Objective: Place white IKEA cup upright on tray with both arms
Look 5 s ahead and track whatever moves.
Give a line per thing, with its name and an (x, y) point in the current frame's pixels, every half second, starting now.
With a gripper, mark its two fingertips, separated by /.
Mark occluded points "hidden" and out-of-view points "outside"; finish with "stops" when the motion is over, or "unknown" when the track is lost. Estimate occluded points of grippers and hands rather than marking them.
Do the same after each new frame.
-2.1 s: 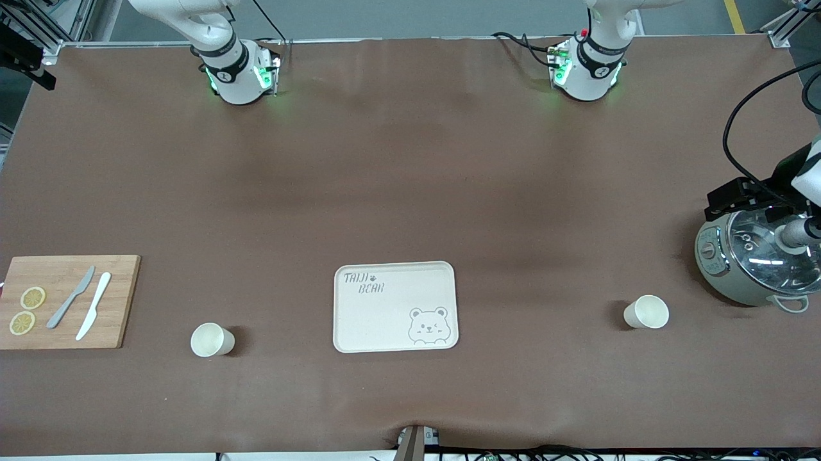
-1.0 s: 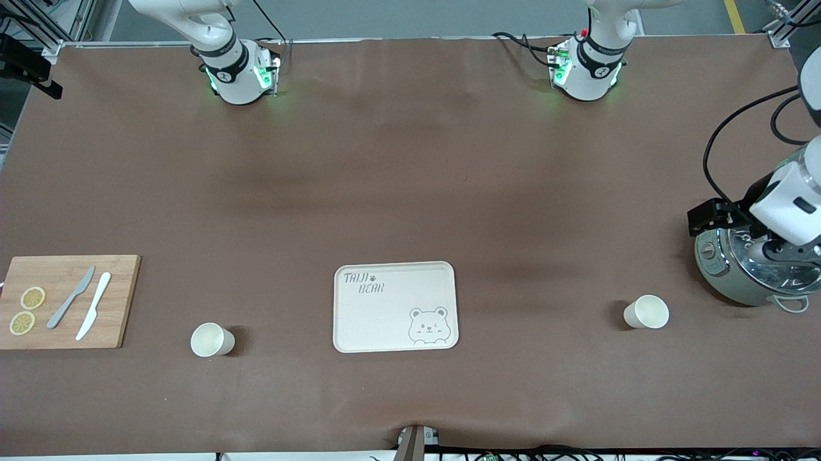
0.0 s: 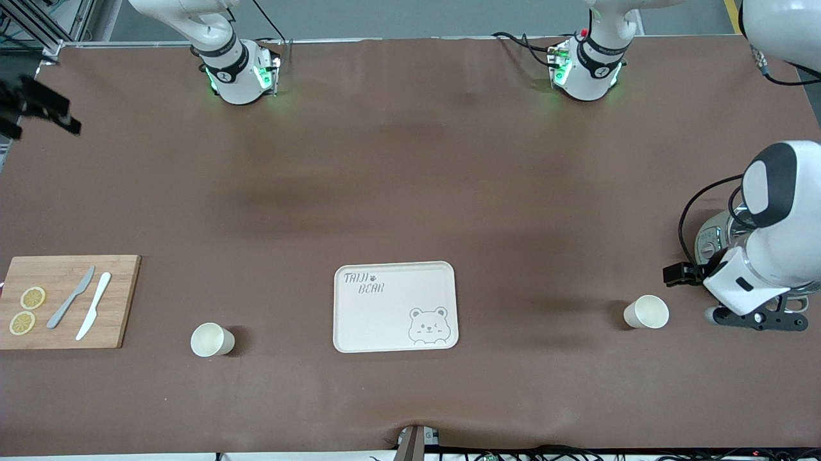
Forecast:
white cup: (647, 312) (647, 312) (647, 312) (647, 312) (647, 312) (647, 311) (633, 313) (611, 315) (573, 312) (512, 296) (464, 287)
robot's left gripper: (670, 283)/(719, 287) (670, 300)/(713, 304) (652, 307)/(692, 312) (650, 308)/(688, 313) (654, 310)/(675, 313) (661, 313)/(662, 313) (663, 319)/(664, 319) (642, 322)/(644, 322) (585, 312)/(587, 313) (525, 295)/(526, 295) (476, 284)/(478, 284)
robot's right gripper: (27, 138)/(80, 133) (95, 239)/(139, 237) (131, 280)/(171, 278) (159, 298)/(195, 301) (167, 310)/(201, 315) (172, 328)/(206, 333) (175, 332)/(209, 337) (176, 340)/(210, 345) (177, 343)/(211, 348) (183, 345)/(211, 348) (197, 347)/(209, 348)

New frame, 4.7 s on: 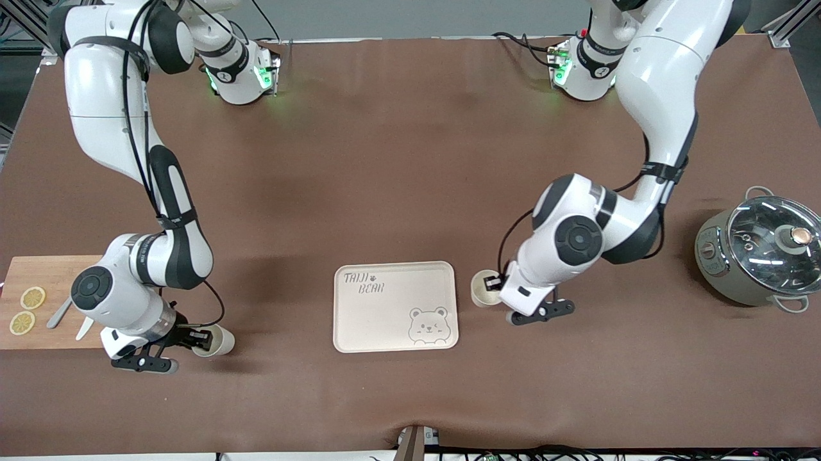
white cup: (212, 341) (213, 341) (215, 339) (218, 336) (249, 328) (294, 313) (336, 296) (360, 297) stops
white cup: (486, 288) (448, 287) (438, 287) (431, 287) stops
robot's left gripper: (501, 287)/(502, 286) (460, 285)/(461, 285) (442, 281)/(443, 281) (442, 283)/(445, 282) (436, 291)/(460, 281) (468, 287)/(506, 275) (521, 276)/(562, 268) (581, 274)/(625, 267) (648, 260)/(695, 257) (677, 261)/(726, 262) (678, 258)/(730, 261)
robot's right gripper: (192, 346)/(209, 348) (199, 347)/(207, 347) (200, 348)/(201, 348) (207, 336)/(208, 336) (237, 329)/(239, 329) (280, 309)/(281, 309) (329, 289)/(331, 290) (353, 293)/(354, 294) (354, 296)/(356, 297) stops

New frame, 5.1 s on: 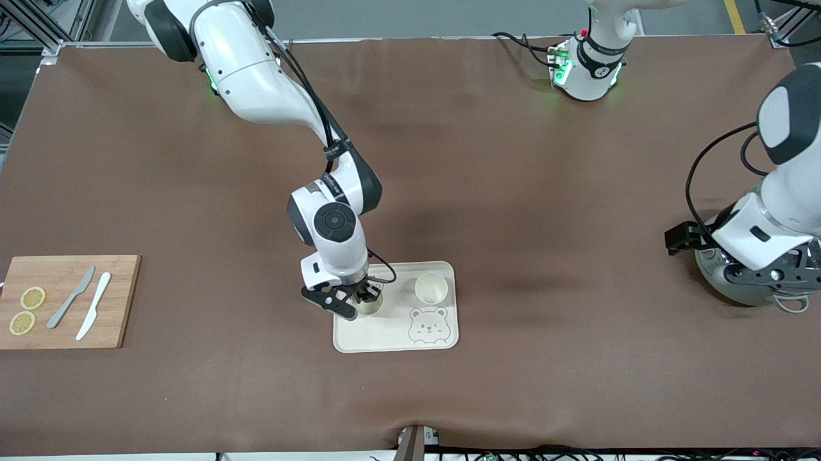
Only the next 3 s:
robot's left gripper: (672, 251)/(726, 255) (667, 247)/(721, 251) (655, 234)/(708, 235) (650, 216)/(704, 218) (646, 214)/(700, 217) (648, 216)/(701, 218) (643, 206)/(697, 210)
robot's right gripper: (356, 298)/(360, 300) (340, 294)/(368, 307) (326, 279)/(361, 292) (274, 209)/(318, 224) (183, 123)/(237, 132) (75, 115)/(130, 118) (31, 154)/(84, 154)

